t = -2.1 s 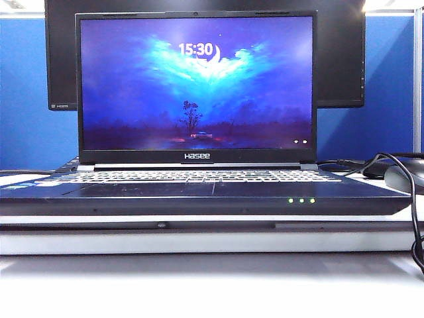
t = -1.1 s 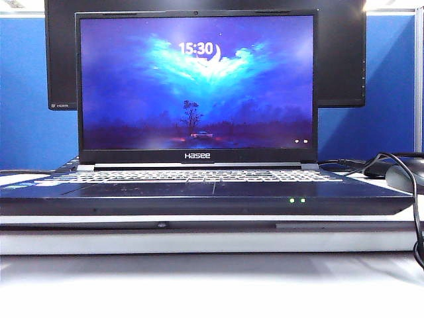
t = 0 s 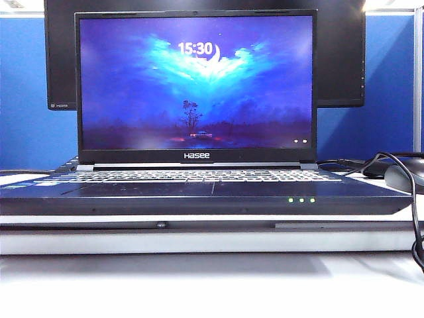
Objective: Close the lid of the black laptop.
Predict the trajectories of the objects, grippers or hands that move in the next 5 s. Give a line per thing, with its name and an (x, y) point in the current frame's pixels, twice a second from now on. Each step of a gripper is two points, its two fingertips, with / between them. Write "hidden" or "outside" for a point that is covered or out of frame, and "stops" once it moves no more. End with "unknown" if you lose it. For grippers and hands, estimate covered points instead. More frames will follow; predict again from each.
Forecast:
black laptop: (200, 119) (200, 119) (200, 119) (200, 119) (200, 119) (200, 116) (199, 113) stops
robot's left gripper: outside (117, 19)/(117, 19) (147, 135)/(147, 135) (127, 170)/(127, 170) (115, 216)/(115, 216) (127, 211)/(127, 211) (134, 207)/(134, 207) (142, 204)/(142, 204) (143, 203)/(143, 203) (143, 200)/(143, 200) (138, 166)/(138, 166)
robot's right gripper: outside outside outside (266, 10)/(266, 10) (273, 15)/(273, 15) (278, 14)/(278, 14) (288, 22)/(288, 22) (270, 13)/(270, 13) (241, 30)/(241, 30) (239, 41)/(239, 41) (237, 36)/(237, 36)

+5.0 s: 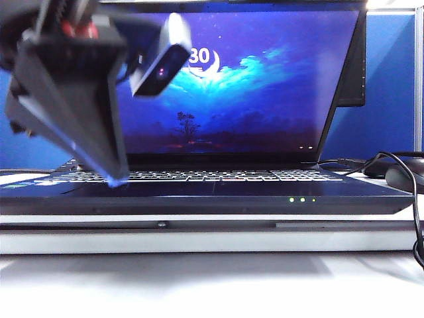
black laptop: (198, 111) (198, 111) (197, 114) (198, 117) (198, 123) (199, 127) (200, 140) (201, 154) (202, 172) (203, 189) (203, 189)
robot's left gripper: (138, 168)/(138, 168) (116, 27)/(116, 27) outside outside outside (100, 33)/(100, 33) (94, 35)/(94, 35) (94, 35)/(94, 35) (95, 33)/(95, 33) outside outside
robot's right gripper: (237, 37)/(237, 37) (239, 36)/(239, 36) (223, 36)/(223, 36) (219, 37)/(219, 37) (210, 53)/(210, 53) (222, 66)/(222, 66) (226, 90)/(226, 90) (228, 113)/(228, 113) (230, 121)/(230, 121) (198, 78)/(198, 78) outside

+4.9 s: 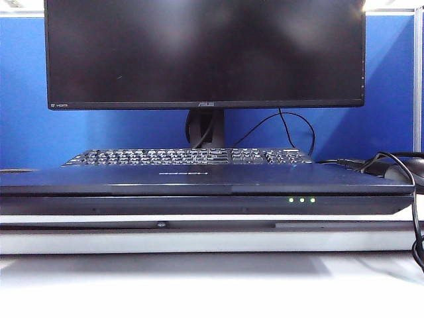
robot's left gripper: outside outside outside outside outside outside (11, 31)/(11, 31) (29, 64)/(29, 64) (27, 92)/(27, 92) (1, 59)/(1, 59) outside

